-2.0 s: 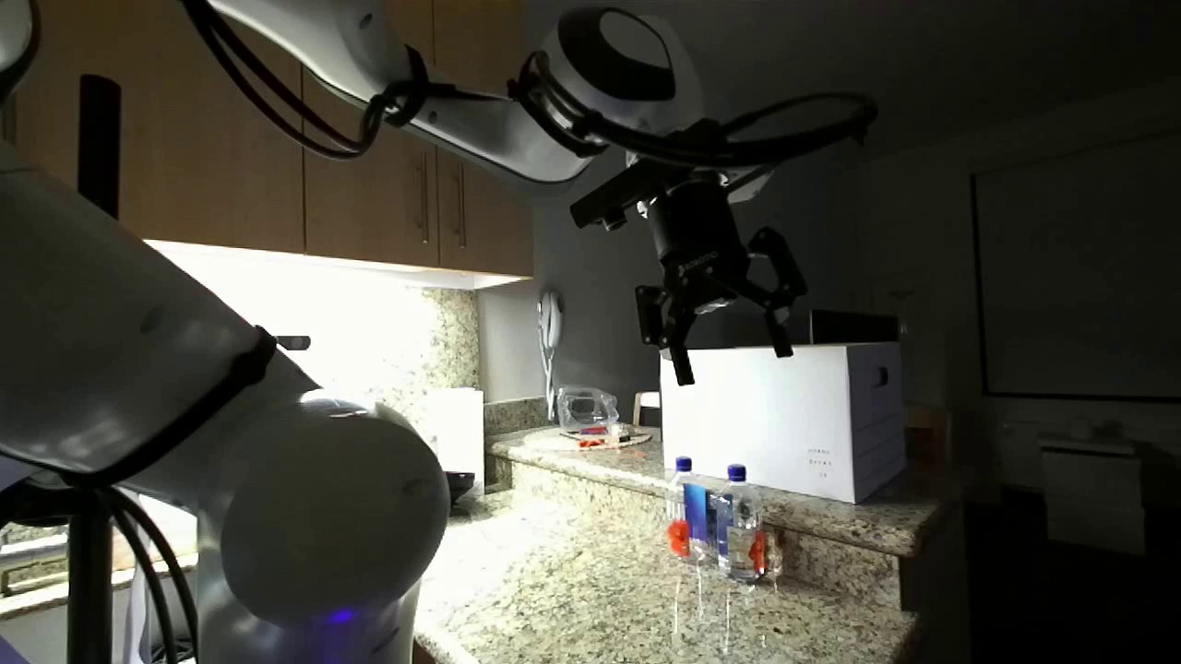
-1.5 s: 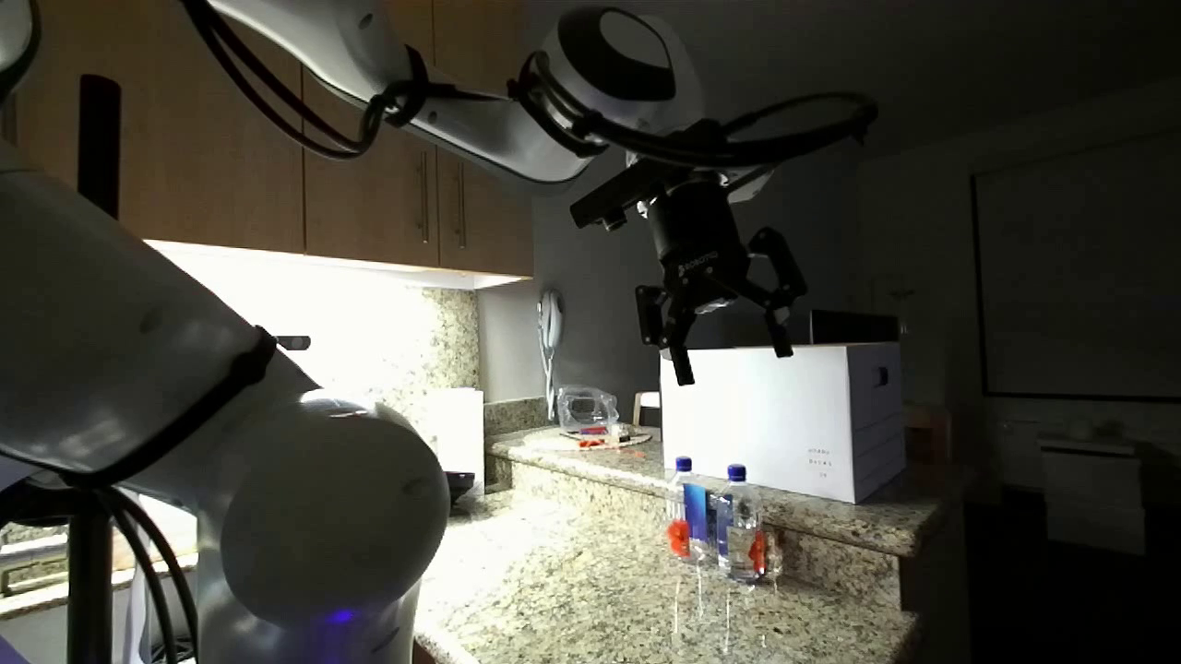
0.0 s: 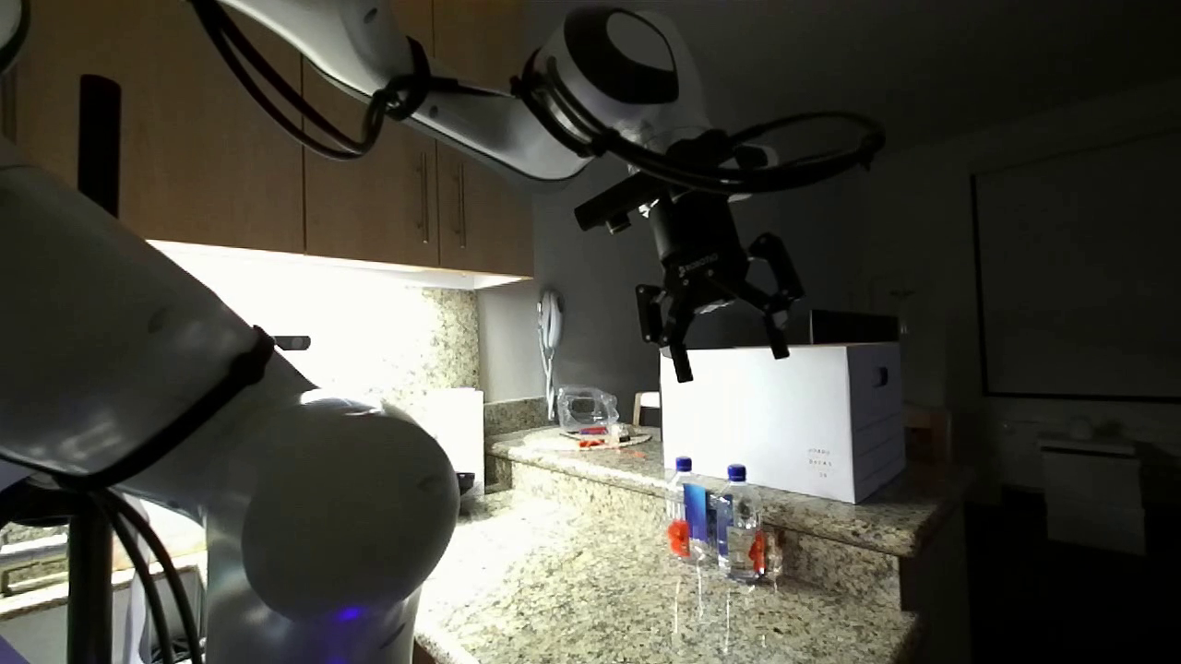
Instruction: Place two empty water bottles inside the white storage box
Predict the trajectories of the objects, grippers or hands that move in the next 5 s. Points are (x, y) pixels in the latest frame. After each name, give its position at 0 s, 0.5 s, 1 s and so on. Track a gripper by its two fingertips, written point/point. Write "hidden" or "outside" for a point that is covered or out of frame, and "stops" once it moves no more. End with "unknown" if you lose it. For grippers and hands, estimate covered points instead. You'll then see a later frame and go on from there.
black two-finger gripper: (685, 380)/(781, 358) (663, 374)/(753, 361) (642, 369)/(725, 363) (642, 369)/(725, 362) (639, 360)/(717, 356) (645, 368)/(717, 367) (672, 408)/(736, 411) (670, 415)/(732, 419) (676, 433)/(735, 438) (699, 451)/(755, 459) (711, 465)/(762, 475)

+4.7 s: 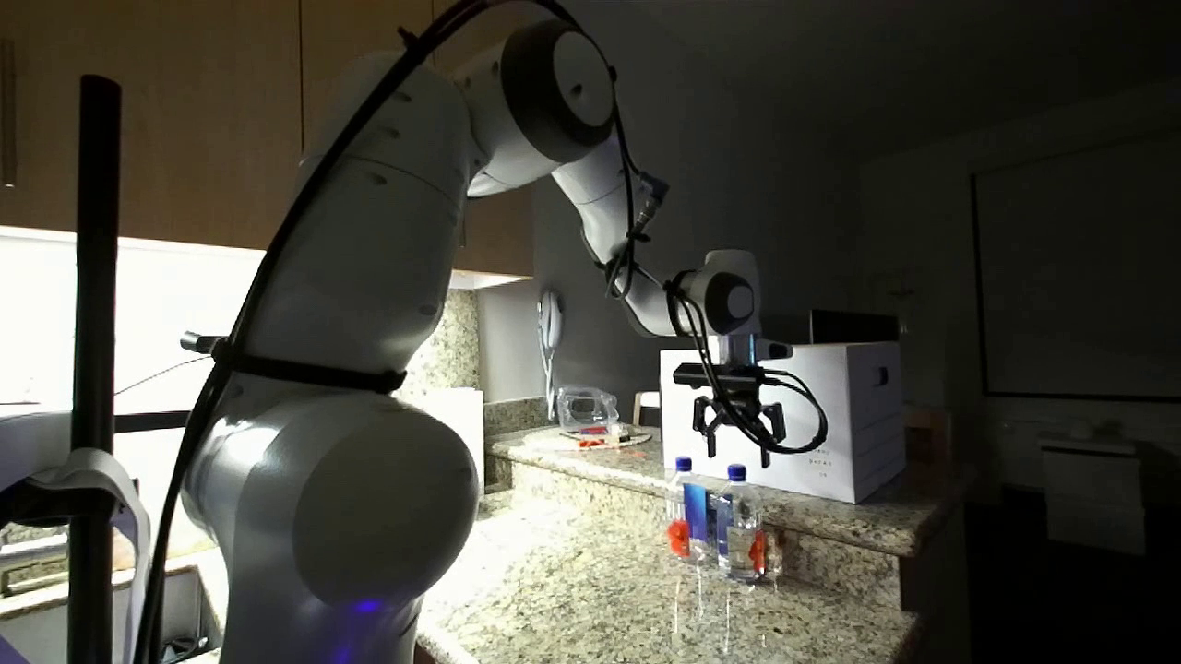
clear water bottle with blue cap: (740, 529) (739, 529) (736, 529) (736, 529) (736, 529) (736, 529) (731, 527) (729, 526) (723, 501) (721, 425) (713, 352)
black two-finger gripper: (712, 457)/(766, 467) (712, 470)/(757, 480) (721, 480)/(740, 485) (721, 483)/(731, 486) (714, 472)/(740, 480) (709, 471)/(749, 482) (720, 478)/(742, 483) (715, 478)/(738, 484) (708, 452)/(730, 453) (700, 381)/(723, 379) (688, 312)/(710, 307)

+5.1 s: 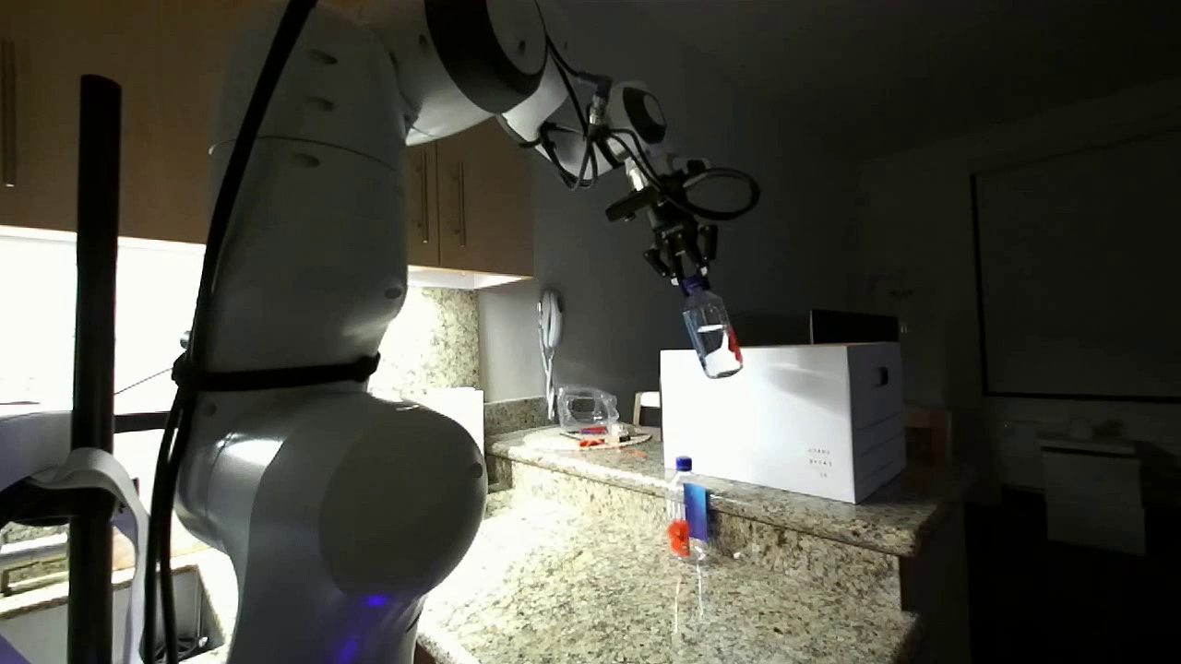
clear water bottle with blue cap: (710, 332) (720, 283) (739, 277) (763, 311) (764, 337) (766, 358) stops
black two-finger gripper: (685, 293)/(707, 288) (689, 251)/(711, 242) (709, 249)/(729, 241) (736, 283)/(757, 276) (743, 307)/(764, 301) (745, 324)/(771, 318) (729, 312)/(772, 304) (710, 306)/(755, 303) (686, 336)/(738, 337) (664, 388)/(720, 393) (646, 437)/(703, 445)

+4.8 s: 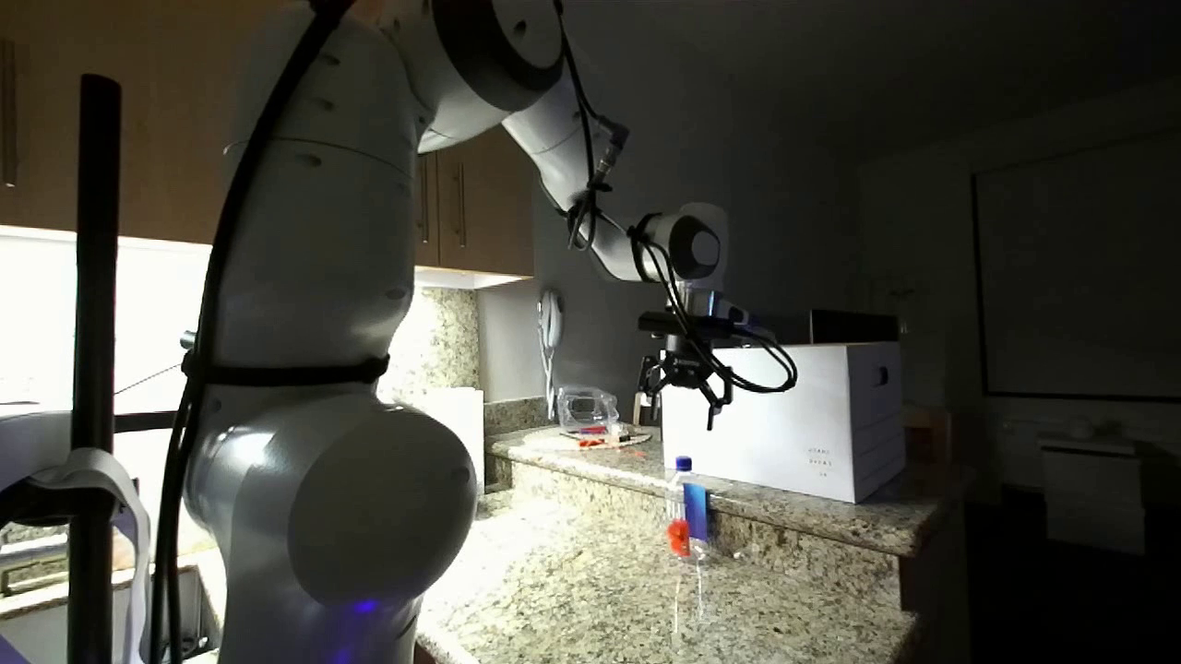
clear water bottle with blue cap: (688, 513) (688, 513) (688, 513) (688, 513) (691, 516) (692, 516) (692, 516) (693, 516) (696, 517) (698, 505) (685, 448)
black two-finger gripper: (651, 422)/(709, 430) (642, 454)/(699, 462) (652, 465)/(706, 466) (667, 473)/(700, 473) (681, 466)/(695, 466) (677, 463)/(704, 462) (671, 461)/(716, 458) (677, 467)/(712, 464) (683, 472)/(706, 470) (682, 459)/(704, 457) (666, 402)/(688, 398)

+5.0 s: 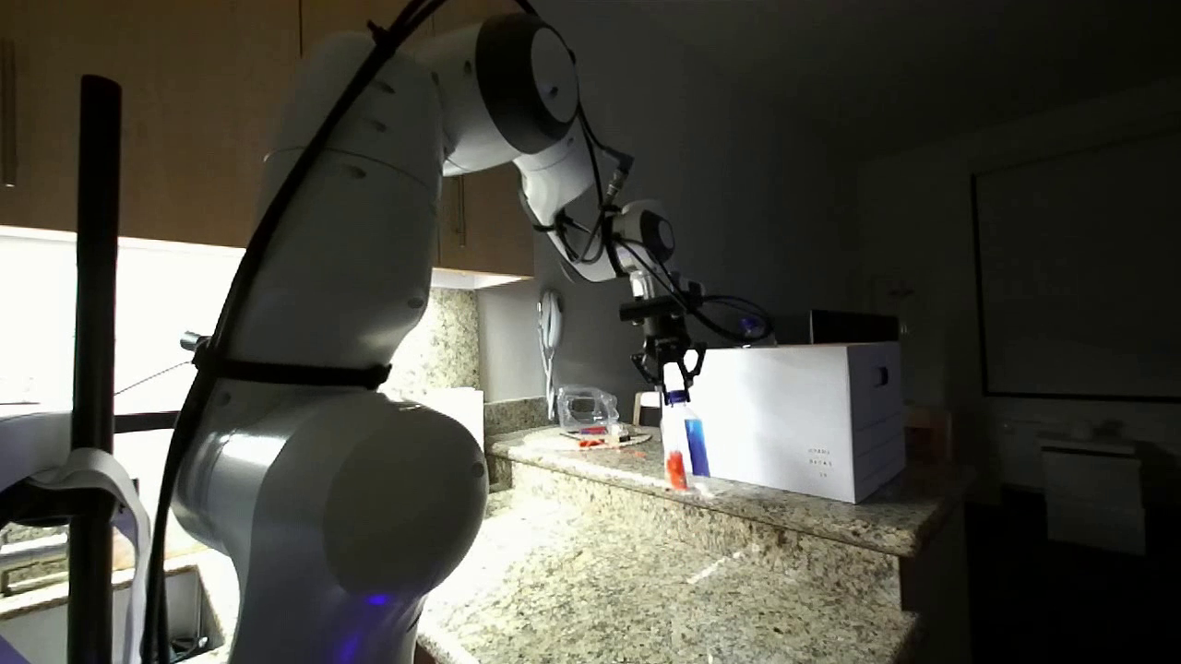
clear water bottle with blue cap: (685, 448) (673, 367) (697, 284) (749, 288) (801, 291) (794, 314) (784, 336) (790, 344) (795, 352) stops
black two-finger gripper: (666, 402)/(688, 398) (650, 329)/(671, 323) (662, 251)/(683, 240) (715, 259)/(734, 248) (768, 266)/(785, 257) (763, 285)/(782, 279) (753, 301)/(777, 297) (754, 304)/(789, 299) (756, 306)/(802, 301) (745, 321)/(800, 317) (710, 361)/(768, 362)

